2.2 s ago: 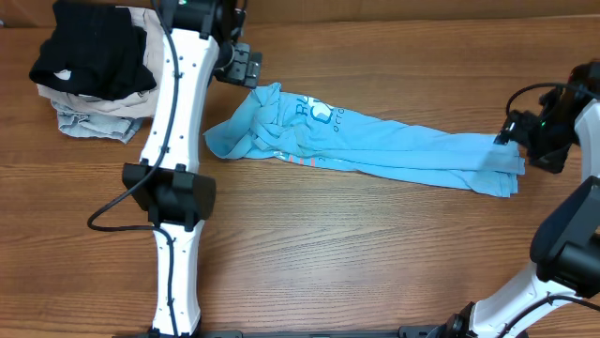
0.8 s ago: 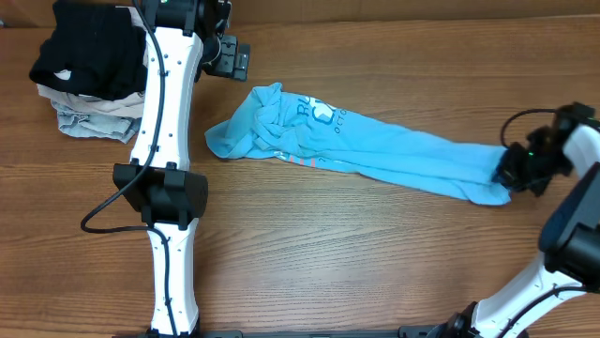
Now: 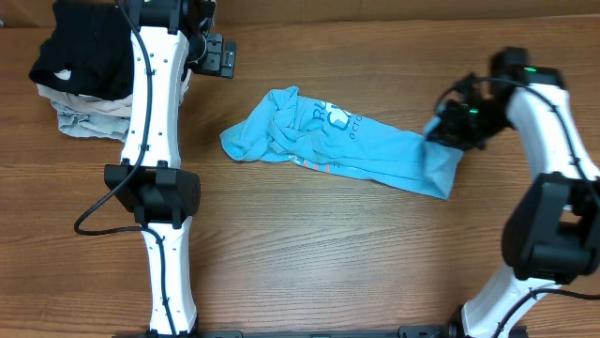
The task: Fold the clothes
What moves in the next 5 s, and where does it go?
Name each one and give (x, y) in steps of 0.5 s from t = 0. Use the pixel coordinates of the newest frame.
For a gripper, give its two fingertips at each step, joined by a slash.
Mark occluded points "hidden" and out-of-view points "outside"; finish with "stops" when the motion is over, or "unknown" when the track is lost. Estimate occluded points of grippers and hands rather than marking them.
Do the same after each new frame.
light blue printed t-shirt: (343, 143) (336, 141) (333, 142) (332, 142) (332, 142) (332, 142) (341, 143) (332, 137) (333, 134) (342, 136) (352, 137)
robot's left gripper: (181, 67)/(228, 70) (181, 66)/(228, 69) (185, 65)/(232, 68) (212, 81)/(250, 90) (237, 112)/(267, 122) (252, 118)/(277, 124) (291, 137)/(294, 137) (279, 121)/(280, 121) (287, 97)/(288, 97) (335, 99)/(336, 100) (356, 101)/(388, 124)
robot's right gripper: (424, 139)/(425, 139) (370, 130)/(371, 130) (346, 127)/(371, 135) (385, 121)/(413, 135) (389, 124)/(419, 137) (389, 124)/(419, 137) (397, 128)/(412, 134) (399, 153)/(399, 153) (395, 156)/(395, 156) (407, 146)/(408, 146) (500, 99)/(509, 107)

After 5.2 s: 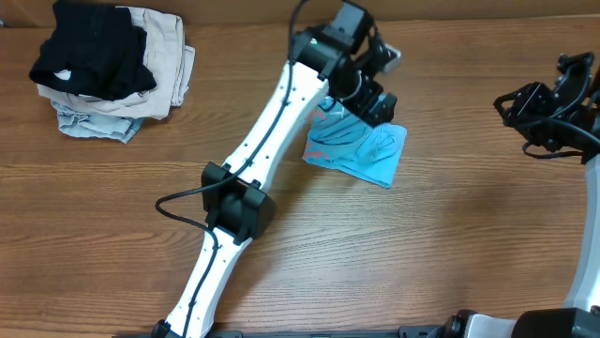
light blue printed t-shirt: (355, 138) (355, 138) (355, 138) (355, 138) (355, 138) (355, 138) (360, 145) (363, 150) (364, 150) (366, 151) (370, 153)
robot's left gripper: (356, 91)/(390, 112) (214, 14)/(257, 8) (201, 32)/(247, 30) (188, 32)/(236, 31) (186, 31)/(234, 31) stops
robot's right gripper: (492, 105)/(503, 113) (365, 108)/(390, 109) (310, 155)/(331, 142) (324, 144)/(331, 139) (323, 152)/(330, 148) (353, 154)/(353, 154) (409, 172)/(410, 172) (394, 162)/(408, 166) (376, 123)/(393, 125) (376, 151)/(385, 151) (417, 161)/(417, 161)

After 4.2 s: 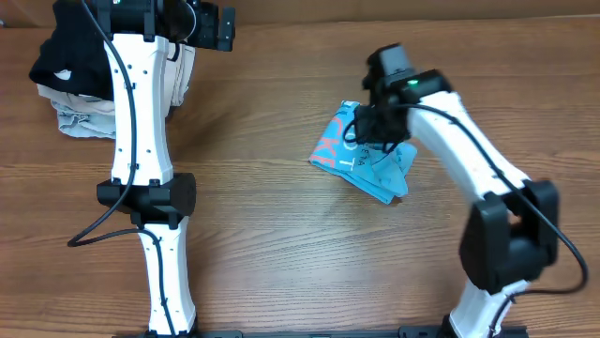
light blue printed t-shirt: (364, 150) (368, 152) (371, 153) (371, 154) (371, 154) (371, 154) (371, 154) (371, 154) (371, 154) (374, 153) (377, 153)
robot's right gripper: (358, 137)/(377, 137) (397, 155)/(397, 155) (422, 173)/(437, 177) (409, 136)/(432, 142) (391, 127)/(411, 127) (400, 129)/(408, 129) (388, 133)/(401, 133) (413, 133)/(413, 133) (415, 128)/(430, 132) (391, 134)/(408, 134) (412, 133)/(413, 133)

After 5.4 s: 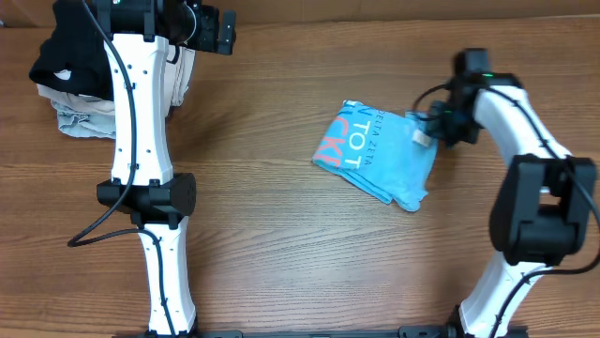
light blue printed t-shirt: (380, 152) (382, 153) (382, 153) (375, 153) (340, 145) (297, 131) (286, 127) (286, 127) (286, 127) (286, 118) (269, 76)
robot's left gripper: (186, 33)/(234, 37) (225, 40)/(269, 53) (339, 110)/(364, 137) (333, 128)/(357, 154) (276, 117)/(306, 138) (222, 104)/(255, 116) (281, 62)/(316, 94) (288, 115)/(317, 146) (286, 133)/(312, 161) (287, 126)/(306, 145) (272, 116)/(273, 118)
robot's right gripper: (438, 137)/(439, 137) (429, 138)/(456, 154) (458, 130)/(488, 153) stops

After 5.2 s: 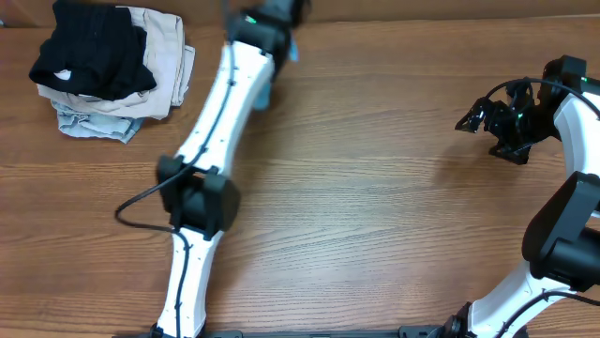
light blue printed t-shirt: (261, 56) hidden hidden (48, 37) (42, 43) (87, 48) (96, 49) (100, 50) (105, 48) stops
robot's left gripper: (247, 60)/(249, 62) outside outside (31, 26)/(35, 26) (18, 47)/(22, 47) (99, 44)/(126, 41) (102, 20)/(150, 17) outside (70, 50)/(113, 43) (73, 55)/(116, 47) outside
robot's right gripper: (456, 128)/(489, 151) (456, 129)/(488, 152) (456, 129)/(488, 153) (456, 128)/(488, 154) (456, 128)/(488, 154) (456, 128)/(488, 154) (456, 128)/(488, 154) (458, 129)/(486, 152) (457, 129)/(487, 154) (457, 127)/(489, 153) (530, 58)/(580, 83)

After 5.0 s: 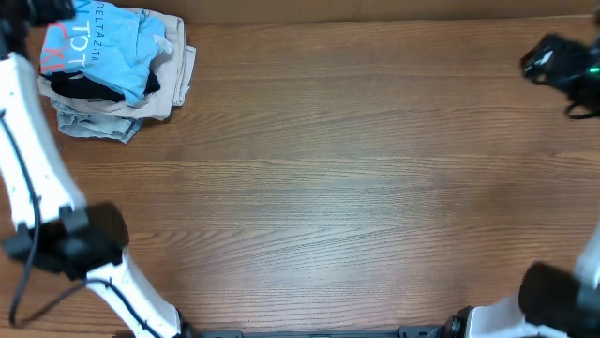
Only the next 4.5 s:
robot's left gripper: outside outside outside outside outside outside outside outside outside/(63, 0) (51, 24)/(123, 25)
robot's right gripper: (530, 58)/(580, 83) (574, 66)/outside (566, 65)/outside (463, 60)/(530, 50) (424, 176)/(473, 167) (425, 190)/(472, 185) stops

